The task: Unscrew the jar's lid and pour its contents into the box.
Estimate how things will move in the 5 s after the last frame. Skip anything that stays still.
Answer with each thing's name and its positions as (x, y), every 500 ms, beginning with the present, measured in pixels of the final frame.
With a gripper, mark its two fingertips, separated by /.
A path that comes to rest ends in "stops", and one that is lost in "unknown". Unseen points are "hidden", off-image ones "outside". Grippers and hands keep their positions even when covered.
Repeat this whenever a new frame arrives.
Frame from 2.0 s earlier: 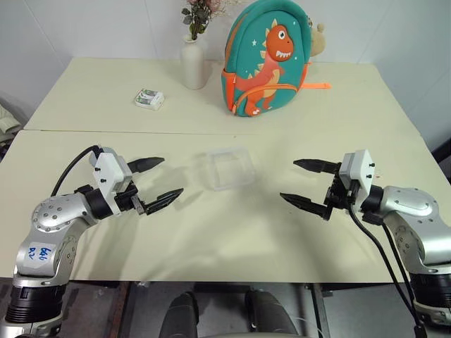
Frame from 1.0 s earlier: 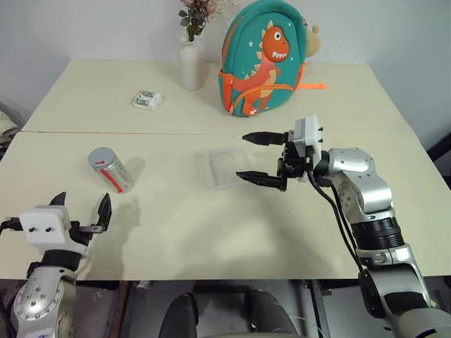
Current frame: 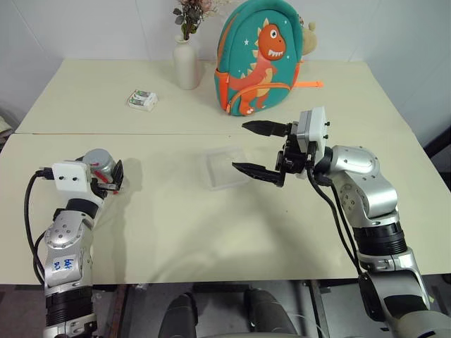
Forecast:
silver jar with red stripe: (105, 174) (107, 176) (156, 158) (203, 168) (212, 175) (214, 177) (213, 175) (212, 174) (215, 180) (218, 187) (216, 191)
gray lid with red arrow: (98, 160) (101, 163) (150, 141) (201, 151) (211, 159) (213, 161) (212, 158) (211, 156) (215, 162) (218, 169) (217, 173)
left gripper: (86, 156)/(121, 159) (92, 159)/(122, 161) (152, 141)/(176, 152) (208, 150)/(220, 170) (217, 156)/(230, 177) (218, 157)/(232, 179) (218, 156)/(231, 177) (216, 154)/(230, 175) (221, 161)/(232, 184) (226, 168)/(234, 193) (227, 173)/(233, 199)
right gripper: (242, 125)/(232, 163) (242, 125)/(232, 163) (237, 123)/(225, 159) (209, 130)/(194, 166) (205, 135)/(190, 164) (204, 137)/(190, 166) (206, 142)/(194, 171) (204, 144)/(195, 165) (203, 151)/(203, 177) (202, 157)/(211, 189) (204, 161)/(218, 197)

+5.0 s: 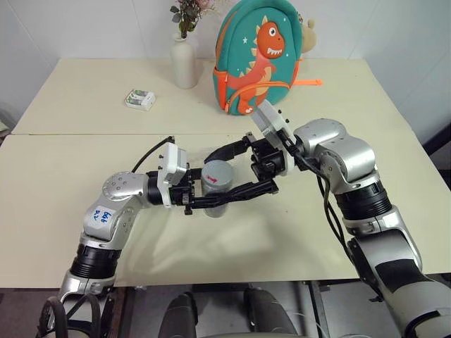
silver jar with red stripe: (216, 191) (214, 186) (212, 181) (210, 176) (212, 176) stops
gray lid with red arrow: (217, 173) (215, 167) (213, 162) (210, 157) (213, 157) stops
left gripper: (227, 173)/(233, 199) (224, 167)/(232, 192) (221, 161)/(232, 184) (219, 156)/(230, 178) (221, 156)/(233, 179) (223, 157)/(235, 180) (225, 157)/(237, 181) (224, 157)/(237, 180) (224, 156)/(237, 180) stops
right gripper: (204, 161)/(218, 197) (203, 152)/(212, 188) (202, 143)/(206, 179) (206, 134)/(205, 170) (205, 136)/(205, 171) (205, 138)/(205, 172) (207, 135)/(206, 170) (219, 126)/(218, 159) (232, 117)/(230, 149) (208, 130)/(204, 164) (204, 130)/(201, 165)

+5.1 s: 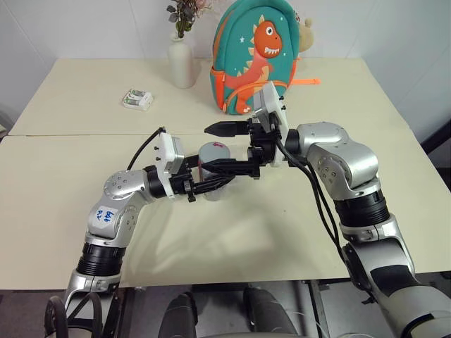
silver jar with red stripe: (214, 174) (215, 176) (215, 176) (215, 177) (216, 177) (215, 176) (212, 174) (205, 172) (197, 169) (194, 168) (190, 166)
gray lid with red arrow: (214, 154) (215, 157) (216, 157) (216, 157) (216, 157) (216, 156) (225, 158) (250, 165) (275, 171) (283, 177) (286, 180)
left gripper: (223, 154)/(235, 176) (224, 155)/(236, 178) (224, 156)/(236, 179) (225, 156)/(237, 179) (225, 156)/(237, 180) (225, 156)/(236, 179) (221, 154)/(233, 177) (213, 152)/(227, 173) (205, 150)/(220, 170) (201, 148)/(217, 168) (197, 147)/(213, 167)
right gripper: (204, 130)/(201, 165) (244, 123)/(240, 150) (241, 122)/(237, 149) (220, 133)/(218, 162) (210, 138)/(210, 168) (207, 140)/(208, 168) (216, 147)/(216, 168) (242, 154)/(239, 171) (268, 162)/(263, 175) (276, 154)/(270, 173) (278, 134)/(270, 163)

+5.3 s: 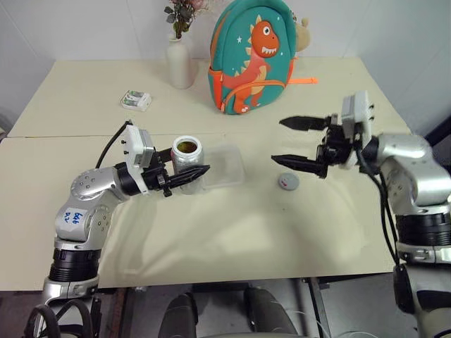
silver jar with red stripe: (188, 165) (175, 160) (169, 118) (194, 115) (203, 116) (150, 124) (93, 150) (91, 162) (89, 168) (85, 170) (82, 171)
small brown capsule: hidden hidden hidden hidden (233, 165) (231, 165) (230, 165) (230, 165) (228, 165) stops
small brown capsule: hidden hidden hidden hidden (219, 183) (217, 183) (215, 183) (215, 183) (213, 184) (210, 185) (209, 185)
left gripper: (195, 146)/(211, 166) (179, 141)/(196, 159) (178, 112)/(186, 104) (205, 115)/(215, 109) (213, 116)/(225, 114) (148, 118)/(167, 115) (76, 137)/(106, 136) (76, 151)/(108, 151) (71, 168)/(109, 173) (113, 168)/(139, 193) (133, 165)/(151, 199)
right gripper: (278, 122)/(271, 157) (281, 120)/(277, 159) (279, 128)/(273, 164) (276, 126)/(267, 158) (272, 125)/(262, 155) (268, 129)/(260, 161) (262, 134)/(257, 169) (258, 135)/(254, 170) (256, 137)/(254, 174) (271, 136)/(266, 173) (282, 142)/(277, 178)

